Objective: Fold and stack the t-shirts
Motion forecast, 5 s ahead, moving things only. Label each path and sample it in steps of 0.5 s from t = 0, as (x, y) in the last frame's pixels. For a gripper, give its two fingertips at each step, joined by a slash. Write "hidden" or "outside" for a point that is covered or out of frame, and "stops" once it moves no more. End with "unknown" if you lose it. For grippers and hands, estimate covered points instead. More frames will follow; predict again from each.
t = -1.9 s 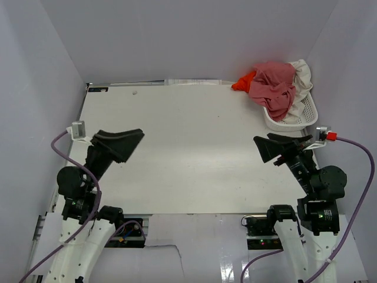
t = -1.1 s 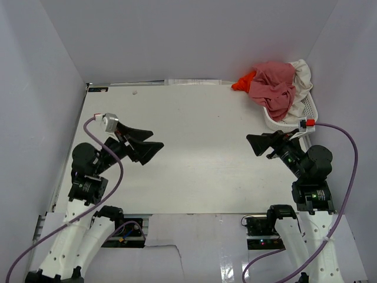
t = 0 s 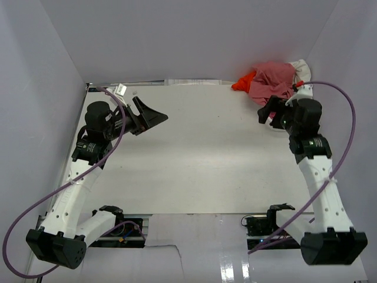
orange t-shirt: (247, 83) (247, 83) (247, 83) (247, 83) (256, 84) (238, 160) (243, 142) (237, 122) (228, 138) (223, 128) (216, 122)
dusty pink t-shirt: (273, 87) (273, 87) (273, 88) (271, 87) (274, 57) (248, 106) (244, 93) (242, 83) (241, 97) (246, 96) (271, 75)
robot's left gripper: (157, 122)/(167, 116) (144, 120)/(159, 121) (143, 121)/(158, 122) (145, 123)/(160, 123) (144, 122)/(160, 123) (143, 122)/(158, 122) (170, 132)/(183, 137) (220, 128)/(233, 144) (220, 121)/(234, 136) (221, 122)/(221, 122) (183, 103)/(183, 103)
robot's right gripper: (259, 111)/(278, 114) (262, 101)/(281, 105) (269, 99)/(286, 105) (278, 99)/(278, 99) (291, 40)/(292, 40) (266, 71)/(267, 71) (256, 70)/(256, 70) (255, 55)/(255, 55) (254, 49)/(254, 49) (259, 49)/(259, 49) (285, 46)/(285, 46)

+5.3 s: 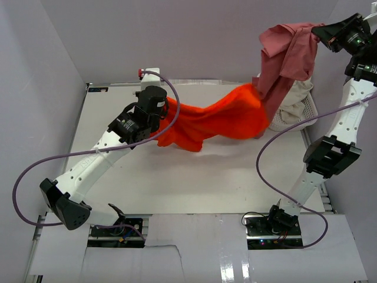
orange t-shirt: (212, 119) (159, 143) (151, 147) (150, 147) (150, 148) (150, 149) (151, 148) (152, 148) (157, 145) (180, 139) (191, 136)
dusty pink t-shirt: (285, 64) (271, 94) (261, 106) (260, 107) (261, 105) (260, 101) (271, 96) (301, 104) (293, 103) stops
robot's left gripper: (155, 102)/(155, 102) (156, 109)/(156, 109) (156, 115)/(156, 115) (154, 117)/(154, 117) (153, 121)/(153, 121) (152, 122)/(152, 122) (153, 123)/(153, 123) (159, 124)/(159, 124) (173, 118)/(173, 118) (192, 102)/(196, 103) (171, 96)/(192, 96)
robot's right gripper: (313, 28)/(313, 28) (299, 29)/(305, 34) (247, 89)/(265, 89) (247, 112)/(265, 110) (246, 126)/(263, 124) (257, 115)/(257, 115) (316, 72)/(319, 72) (254, 94)/(274, 94) (218, 145)/(235, 142) (192, 160)/(207, 153) (178, 164)/(194, 155)

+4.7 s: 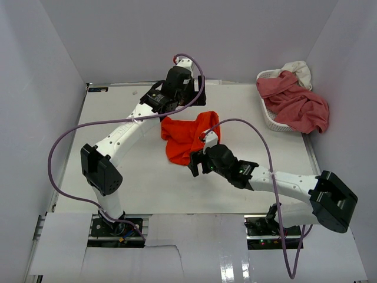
orange t-shirt: (190, 136) (192, 136) (194, 136) (197, 137) (196, 139) (166, 151) (192, 166) stops
robot's left gripper: (185, 97)/(205, 97) (149, 101)/(171, 98) (126, 122)/(144, 114) (122, 123)/(140, 114) (120, 125)/(138, 115) (119, 126)/(137, 116) stops
robot's right gripper: (188, 164)/(204, 156) (171, 156)/(188, 146) (163, 144)/(176, 133) (170, 141)/(178, 134) (185, 133)/(185, 133) (167, 130)/(167, 130) (209, 126)/(215, 124) (190, 154)/(203, 145) (184, 171)/(193, 165) (181, 171)/(188, 166) (182, 168)/(184, 167)

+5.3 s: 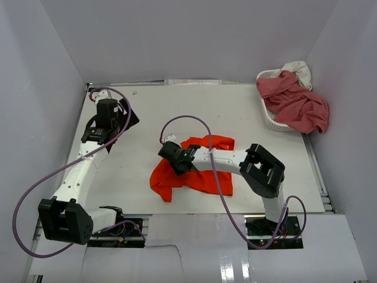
orange t-shirt: (195, 167) (195, 166) (195, 166) (200, 161) (206, 155) (210, 153) (210, 155) (210, 156) (210, 156) (210, 156) (208, 147)
robot's left gripper: (118, 126)/(135, 116) (118, 126)/(135, 116) (118, 126)/(135, 117) (128, 128)/(146, 120) (169, 126)/(183, 129) (210, 158)/(223, 172) (209, 180)/(221, 194) (219, 187)/(231, 200) (225, 188)/(236, 201) (232, 195)/(232, 196) (214, 152)/(214, 152)
robot's right gripper: (180, 169)/(185, 165) (183, 167)/(183, 167) (184, 162)/(184, 162) (191, 115)/(191, 115) (253, 94)/(253, 94) (256, 97)/(256, 97) (260, 98)/(260, 98) (258, 105)/(258, 105) (258, 106)/(258, 106) (259, 106)/(259, 106) (259, 103)/(259, 103)

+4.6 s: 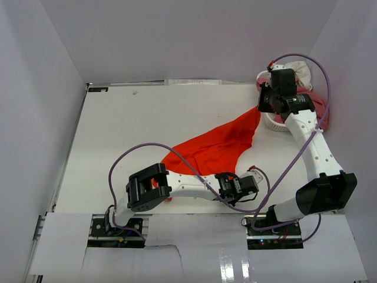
orange t-shirt: (210, 156) (208, 145) (200, 135) (203, 145) (205, 164) (200, 139) (195, 91) (198, 112) (197, 131) stops
robot's left gripper: (231, 195)/(232, 196) (186, 121)/(186, 121) (138, 101)/(139, 101) (101, 104)/(102, 104) (93, 100)/(93, 100) (145, 74)/(145, 74) (127, 66)/(127, 65) (143, 157)/(144, 157) (133, 156)/(133, 156) (131, 164)/(132, 163) (140, 153)/(140, 153)
robot's right gripper: (259, 106)/(259, 106) (258, 101)/(258, 101) (258, 91)/(258, 91) (293, 113)/(293, 113) (339, 128)/(339, 128) (249, 62)/(249, 62) (270, 54)/(270, 54) (242, 171)/(242, 171) (244, 176)/(244, 176) (248, 164)/(248, 164) (248, 154)/(248, 154)

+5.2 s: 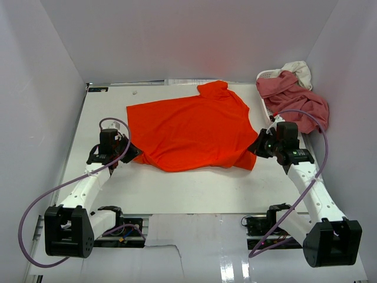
orange t-shirt: (197, 130) (196, 128) (195, 125) (194, 124) (193, 123) stops
robot's left gripper: (141, 152)/(142, 152) (138, 152)/(139, 152) (134, 157)/(135, 156) (132, 152)/(133, 152) (132, 151)/(132, 151) (131, 151)/(132, 151) (131, 150)/(132, 150) (132, 149)/(132, 148) (131, 143)/(131, 143) (130, 143)/(131, 142) (121, 144)/(132, 131)
robot's right gripper: (249, 148)/(249, 148) (248, 139)/(248, 139) (247, 129)/(247, 129) (246, 118)/(246, 118) (244, 113)/(244, 113) (240, 110)/(240, 110) (236, 104)/(236, 104) (235, 102)/(235, 102) (234, 103)/(234, 103) (235, 100)/(235, 100) (229, 95)/(242, 98)

